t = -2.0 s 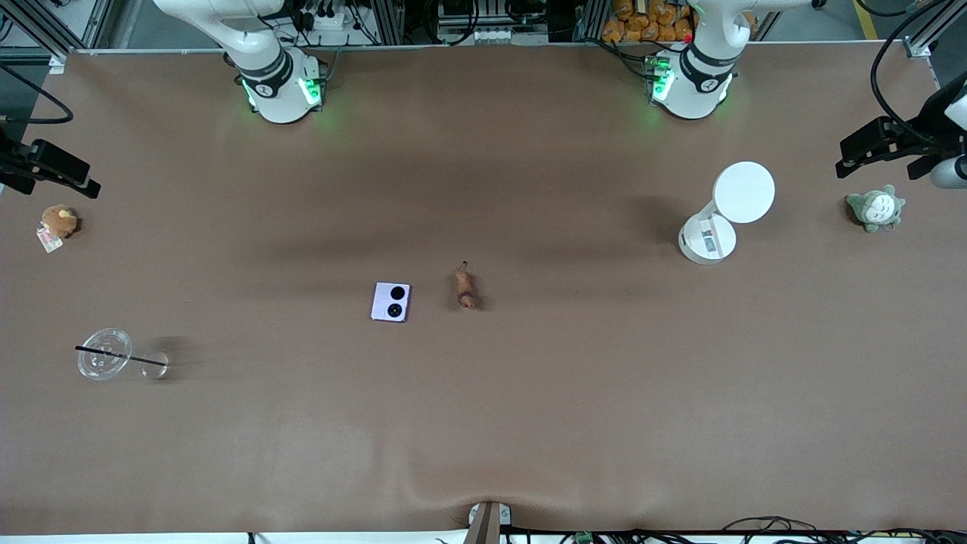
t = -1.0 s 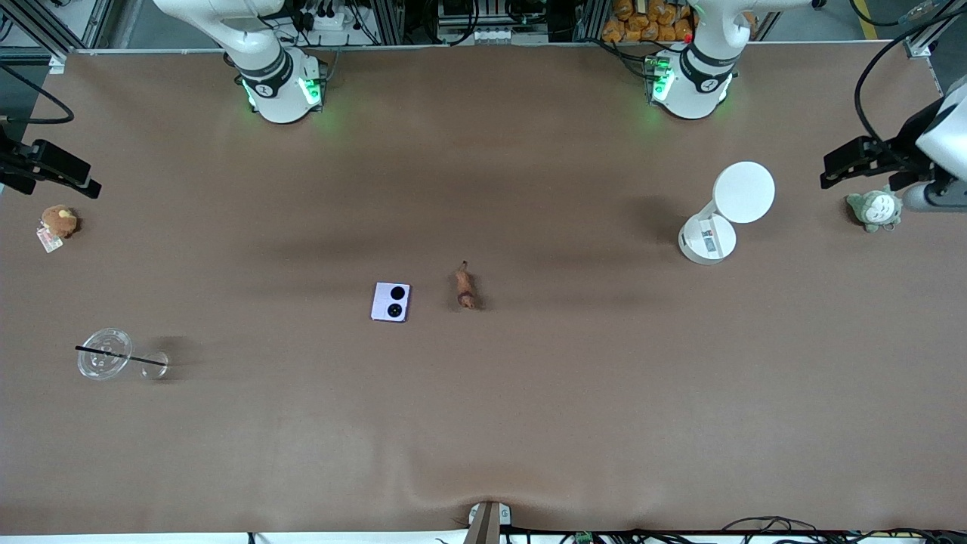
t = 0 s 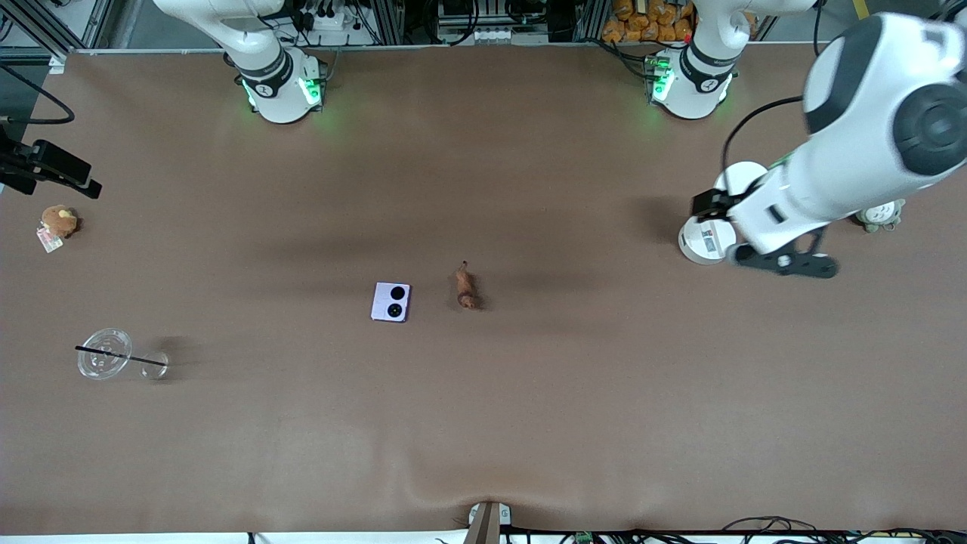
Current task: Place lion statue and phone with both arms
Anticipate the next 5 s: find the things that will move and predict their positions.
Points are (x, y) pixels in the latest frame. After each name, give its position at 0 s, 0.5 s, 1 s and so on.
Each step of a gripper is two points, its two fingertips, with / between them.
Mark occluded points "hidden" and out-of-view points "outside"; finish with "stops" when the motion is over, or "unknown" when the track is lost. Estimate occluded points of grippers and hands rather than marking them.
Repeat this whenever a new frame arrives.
robot's left gripper: (701, 220)/(758, 228) (599, 241)/(652, 247) (508, 243)/(557, 244) (462, 265)/(505, 261) (446, 275)/(487, 271) (449, 282)/(486, 278) (456, 283)/(483, 281) (462, 287)/(475, 286) (501, 287)/(515, 286) (567, 272)/(581, 271) (608, 275)/(621, 275)
robot's right gripper: (38, 190)/(98, 193) (38, 190)/(98, 193) (38, 190)/(98, 194) (39, 191)/(99, 194) (88, 216)/(145, 217) (104, 247)/(160, 248) (150, 267)/(203, 265) (192, 298)/(240, 295) (295, 314)/(340, 314) (347, 309)/(388, 310) (369, 309)/(408, 312)

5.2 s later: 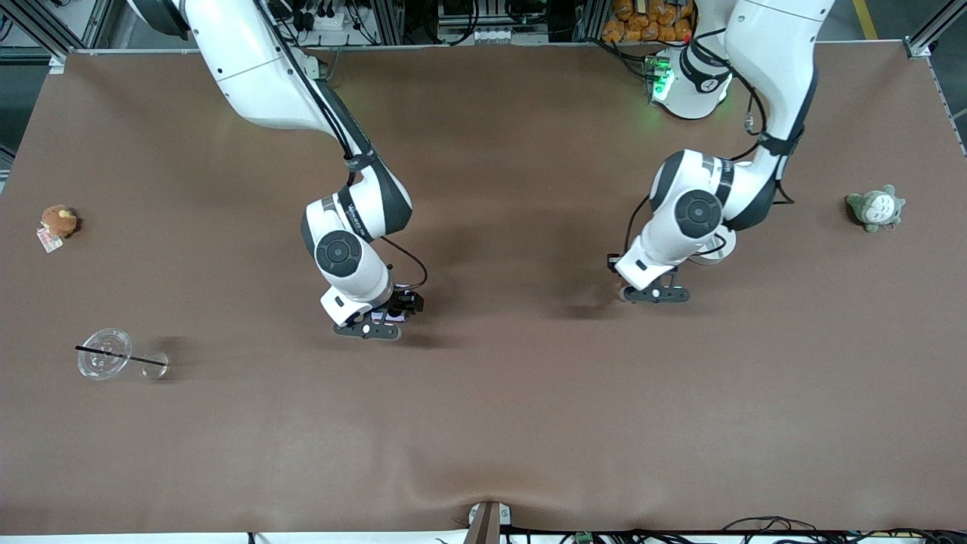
lavender folded phone: (390, 302) (390, 302) (390, 302) (383, 308) (348, 325) (258, 356) (222, 361) (211, 364) stops
robot's left gripper: (622, 275)/(635, 275) (634, 268)/(646, 268) (637, 266)/(654, 267) (634, 286)/(675, 286) (650, 300)/(699, 301) (716, 294)/(772, 293) (835, 207)/(901, 201) (844, 179)/(909, 168) (874, 176)/(943, 169) (868, 164)/(936, 158) (876, 166)/(947, 164)
robot's right gripper: (373, 308)/(412, 310) (368, 309)/(407, 313) (368, 308)/(406, 312) (372, 309)/(404, 312) (337, 333)/(371, 338) (229, 370)/(265, 372) (207, 370)/(241, 373) (193, 374)/(227, 375) (188, 375)/(225, 376) (169, 380)/(212, 380) (103, 329)/(155, 323)

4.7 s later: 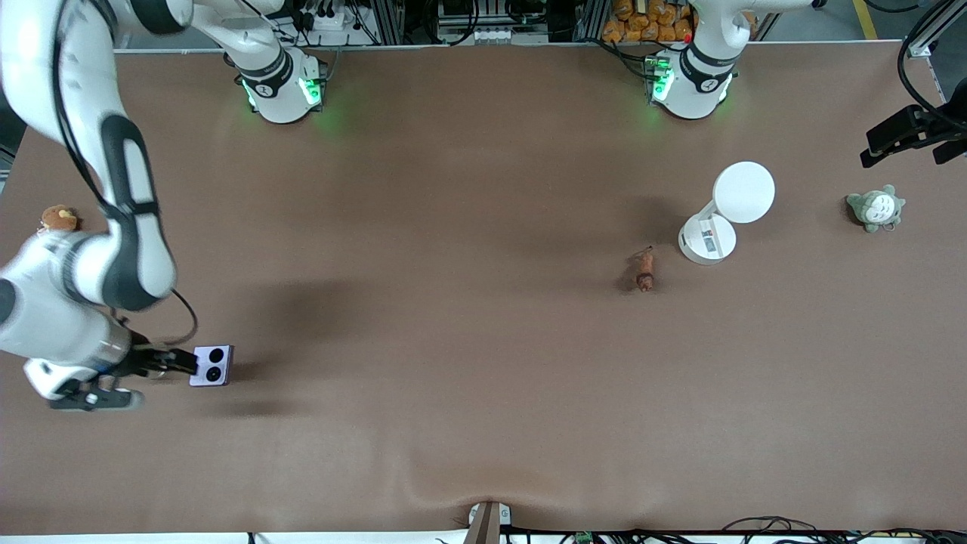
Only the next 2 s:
robot's right gripper: (147, 372)/(193, 371) (87, 300)/(143, 292) (63, 210)/(124, 205) (53, 186)/(113, 185) (47, 193)/(108, 193)

